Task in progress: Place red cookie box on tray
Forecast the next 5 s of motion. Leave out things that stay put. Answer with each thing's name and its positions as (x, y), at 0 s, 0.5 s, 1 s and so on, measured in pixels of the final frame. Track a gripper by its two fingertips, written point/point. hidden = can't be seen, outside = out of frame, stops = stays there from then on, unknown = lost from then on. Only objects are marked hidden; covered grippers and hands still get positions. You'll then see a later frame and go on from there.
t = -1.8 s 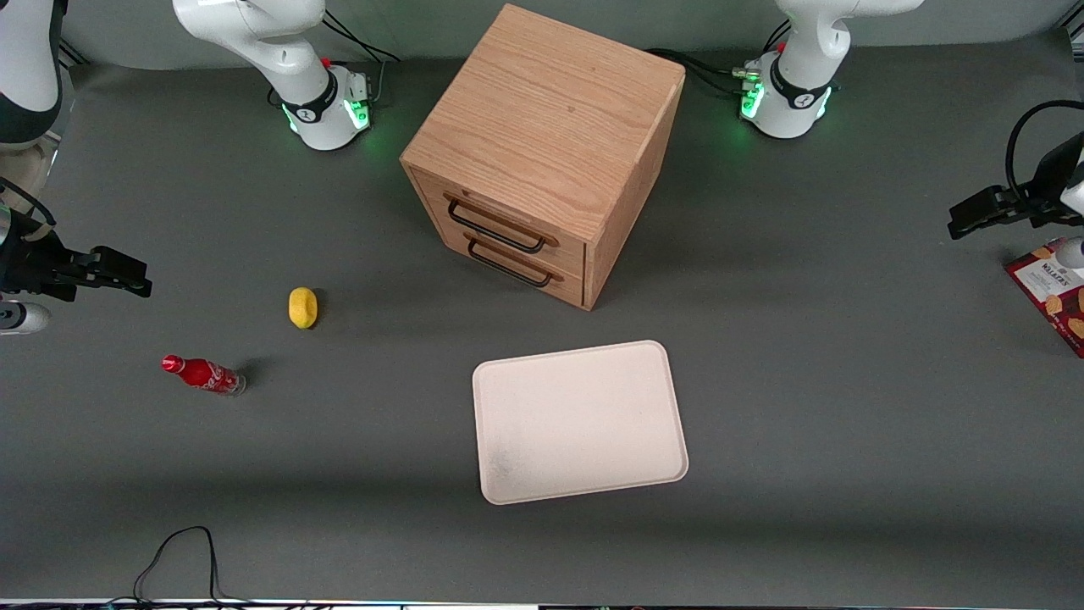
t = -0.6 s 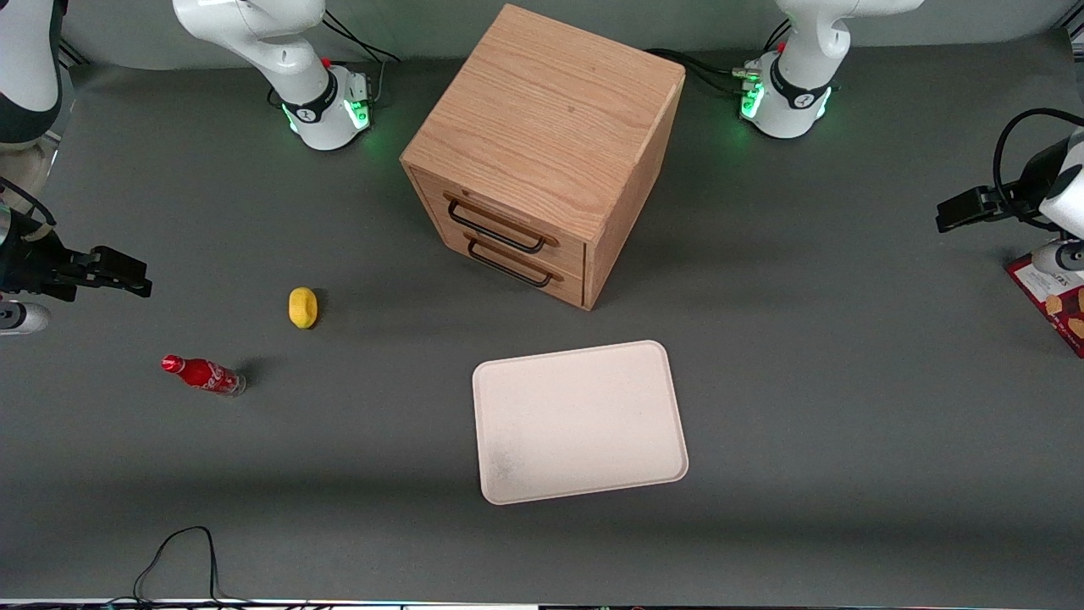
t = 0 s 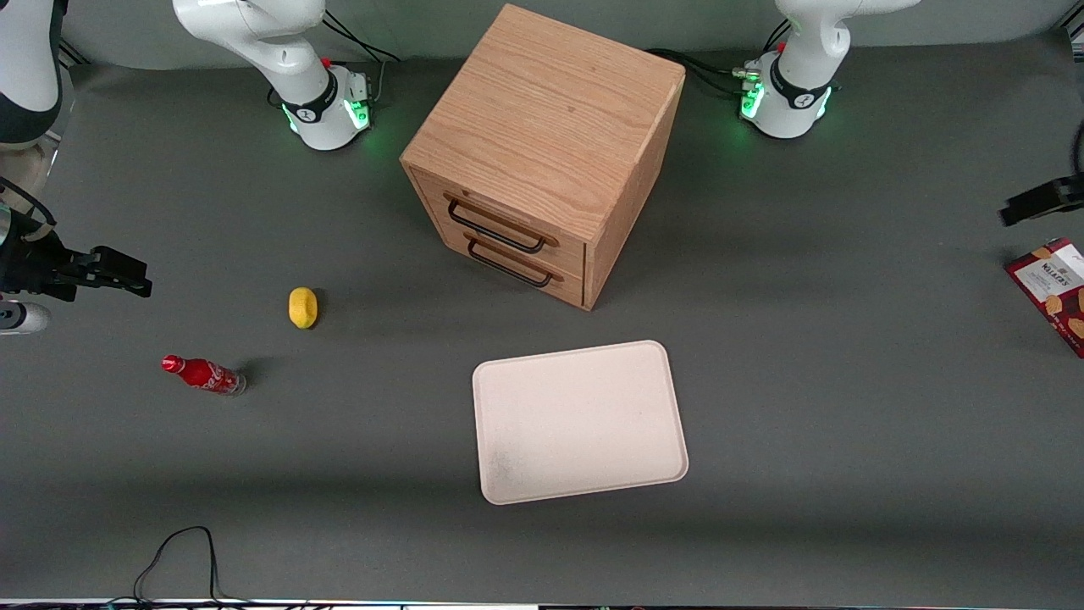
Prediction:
red cookie box: (1070, 302) (1070, 302) (1070, 302) (1070, 302) (1070, 302) (1070, 302) (1070, 302) (1070, 302) (1072, 300) (1076, 277) (1082, 245)
right gripper: (1006, 202)/(1003, 219) outside outside outside outside outside (1064, 305)/(1081, 305) (1058, 304)/(1079, 305) (1062, 298)/(1079, 302) outside outside

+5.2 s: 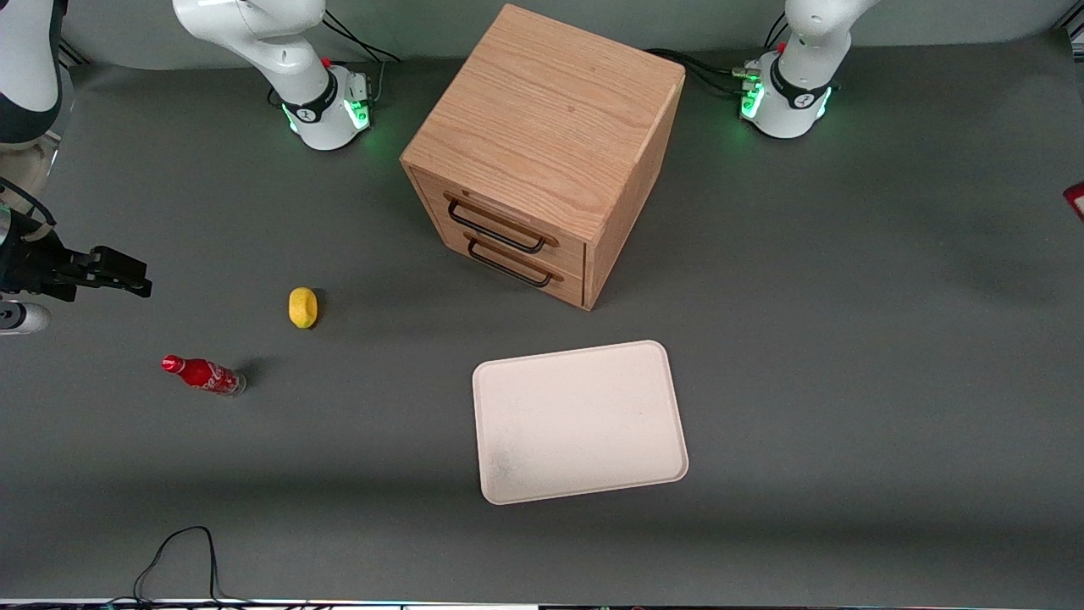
red cookie box: (1082, 234) hidden (1073, 243) (877, 314) (744, 360) (682, 384) (675, 397) (668, 410) stops
right gripper: outside outside outside (799, 339)/(820, 337) (733, 358)/(755, 355) (665, 381)/(690, 377) (656, 393)/(682, 389) (646, 405)/(675, 402) (644, 410)/(672, 405) (635, 413)/(682, 403) (630, 415)/(684, 403)

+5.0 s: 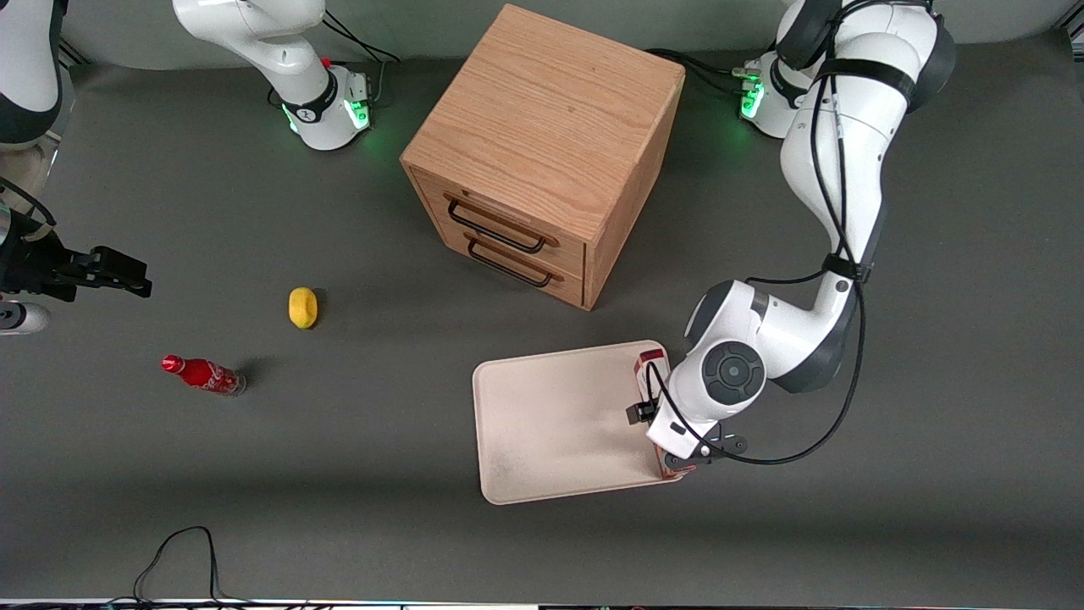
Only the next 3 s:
right gripper: (630, 415)/(684, 403) (689, 378)/(726, 376) (747, 341)/(768, 349) (804, 305)/(810, 321) (850, 274)/(856, 292) (897, 243)/(901, 263) (925, 224)/(928, 246)

